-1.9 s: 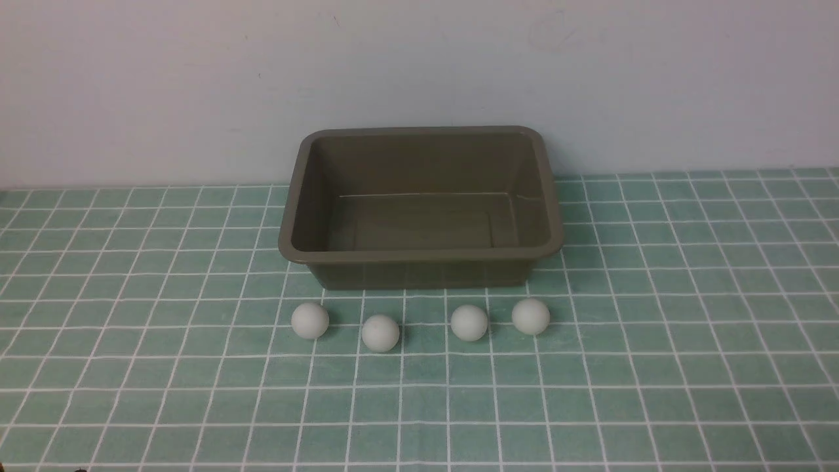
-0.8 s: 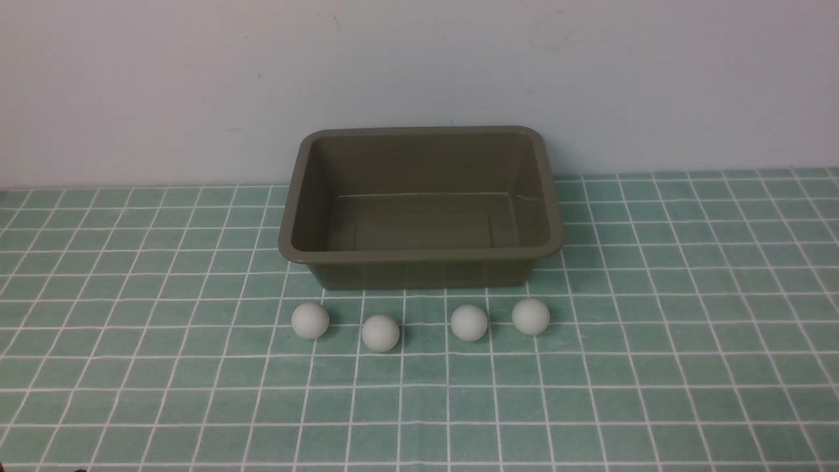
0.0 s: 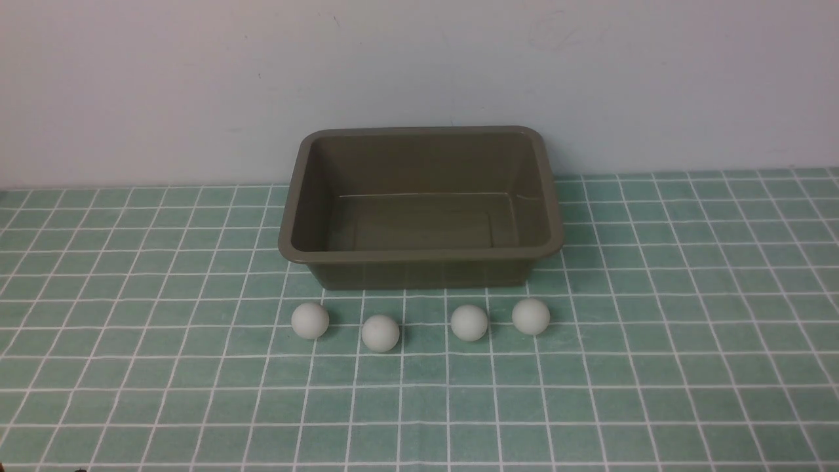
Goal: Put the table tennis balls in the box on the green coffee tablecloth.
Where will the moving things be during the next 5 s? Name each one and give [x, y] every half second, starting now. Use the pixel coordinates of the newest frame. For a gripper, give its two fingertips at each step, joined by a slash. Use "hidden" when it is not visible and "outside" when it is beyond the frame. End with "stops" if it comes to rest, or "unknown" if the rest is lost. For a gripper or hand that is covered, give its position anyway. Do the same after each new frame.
robot's left gripper: outside outside outside outside outside [12, 432]/[70, 428] outside/[49, 408] [17, 406]/[69, 403] [62, 326]/[125, 351] [166, 277]/[216, 304] [222, 279]/[261, 302]

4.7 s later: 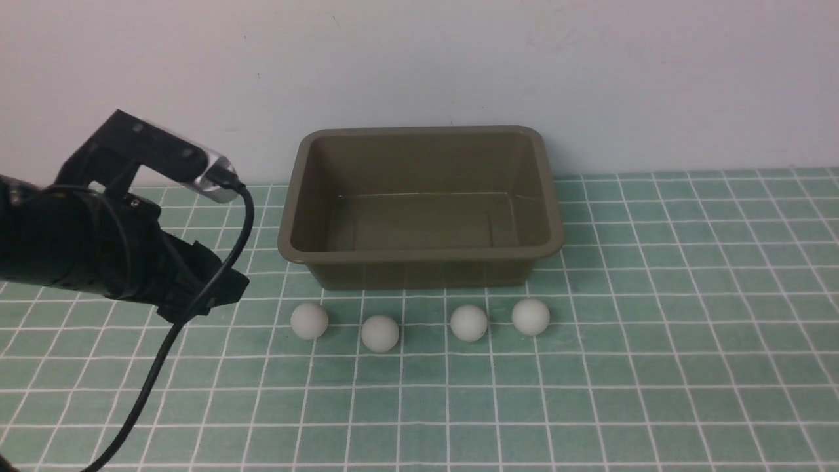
white table tennis ball: [309, 320] [309, 320] [309, 320] hidden hidden [350, 245] [347, 228] [343, 199] [339, 170] [354, 184] [372, 243]
robot's left gripper: [196, 260]/[239, 287] [256, 287]/[291, 311] [281, 301]/[314, 324] [308, 305]/[339, 331] [322, 323]/[343, 339] [335, 288]/[357, 306] [346, 170]/[370, 190] [344, 161]/[368, 181] [338, 155]/[363, 174] [355, 178]/[376, 197] [348, 127]/[383, 154]

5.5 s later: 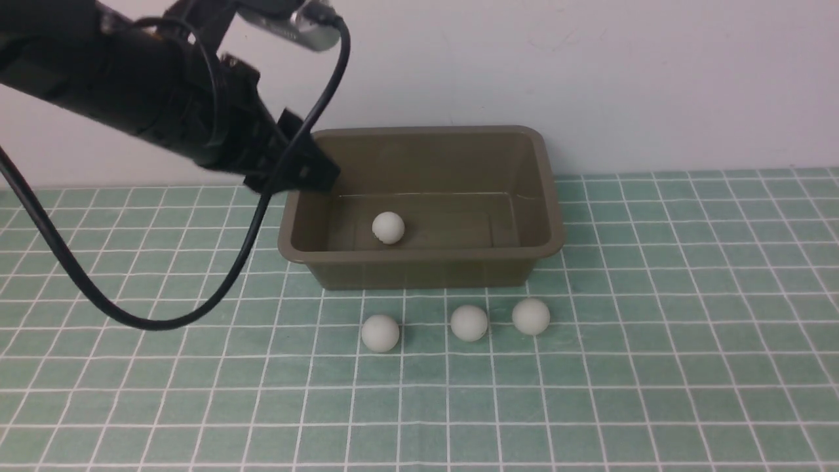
white table tennis ball: [388, 227] [408, 224] [419, 218] [423, 211] [423, 211] [423, 211] [423, 211] [424, 211] [428, 209] [435, 207] [437, 207]
white table tennis ball: [380, 333] [380, 333] [380, 333] [380, 333] hidden [395, 191] [357, 239] [374, 237] [404, 227] [416, 237] [423, 250]
robot's left gripper: [305, 151]/[335, 170] [304, 287]/[334, 298] [355, 315]/[395, 336] [369, 321]/[408, 338] [377, 324]/[403, 339] [385, 168]/[411, 188] [364, 167]/[408, 192] [218, 143]/[259, 174] [193, 161]/[236, 190] [197, 163]/[240, 191] [195, 171]/[238, 199]
robot's right gripper: outside outside outside outside outside outside outside outside [781, 328]/[803, 306] [641, 289]/[659, 273] [550, 284]/[575, 276]

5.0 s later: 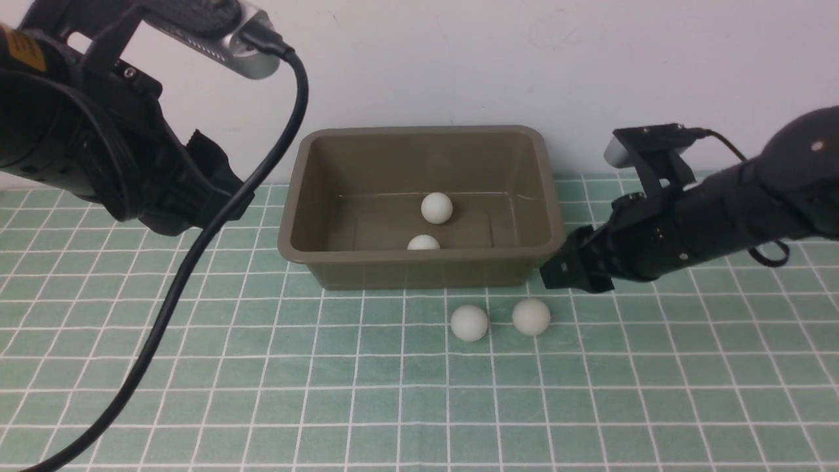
white table tennis ball: [423, 250] [419, 243] [413, 239] [409, 246] stops
white table tennis ball: [531, 316] [531, 316] [531, 316] [531, 316] [531, 316] [532, 316] [545, 305] [558, 248] [492, 202] [472, 223] [452, 243]
robot's right gripper: [550, 284]/[575, 276] [534, 281]/[561, 269] [519, 296]/[547, 284] [527, 301]/[556, 288] [521, 301]/[549, 288] [515, 310]/[543, 299] [527, 315]/[553, 303] [541, 252]/[567, 235] [469, 198]/[495, 185] [518, 82]/[556, 58] [576, 184]/[619, 165]

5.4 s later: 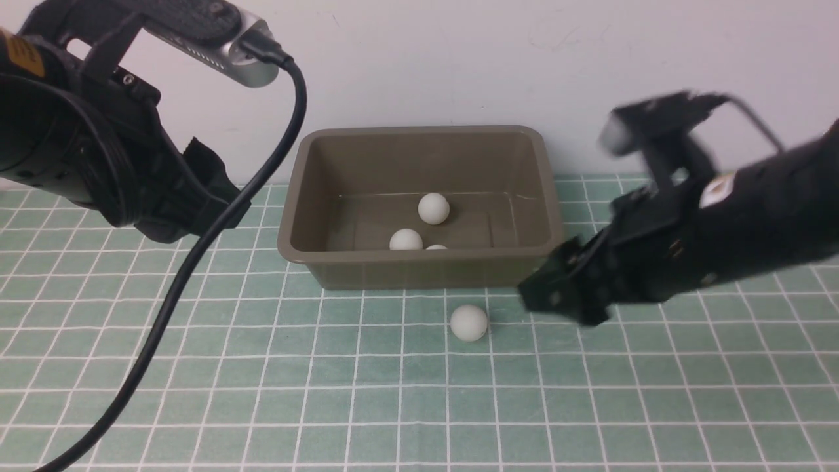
white table tennis ball: [469, 323] [469, 323] hidden hidden [473, 291] [476, 264] hidden [493, 239] hidden hidden hidden
white table tennis ball: [437, 260] [454, 260] [460, 259] [454, 258] stops
robot's left gripper: [191, 179]/[234, 208] [191, 180]/[233, 209] [191, 180]/[233, 209] [191, 180]/[233, 209] [190, 180]/[233, 209] [191, 180]/[233, 209] [188, 190]/[230, 219] [186, 196]/[228, 225] [190, 186]/[233, 215] [197, 177]/[240, 204] [199, 174]/[242, 202]
robot's right gripper: [475, 311]/[517, 289] [463, 313]/[505, 298] [447, 318]/[487, 305] [449, 338]/[477, 328] [465, 297]/[494, 277] [528, 212]/[558, 202] [483, 203]/[511, 190] [487, 158]/[529, 135] outside outside outside

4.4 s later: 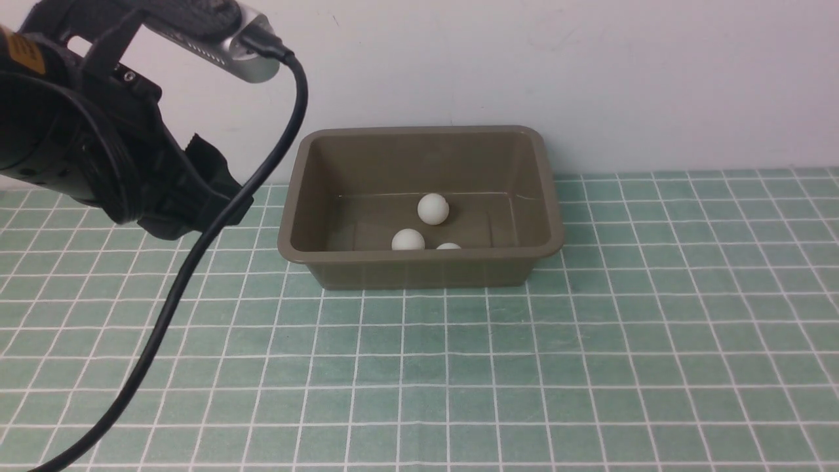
robot's left gripper: [195, 176]/[237, 204] [199, 174]/[242, 202] [201, 172]/[244, 200] [256, 179]/[298, 198] [257, 171]/[301, 190] [196, 88]/[246, 109] outside outside outside outside outside
robot's right gripper: outside outside [833, 434]/outside [829, 452]/outside stops

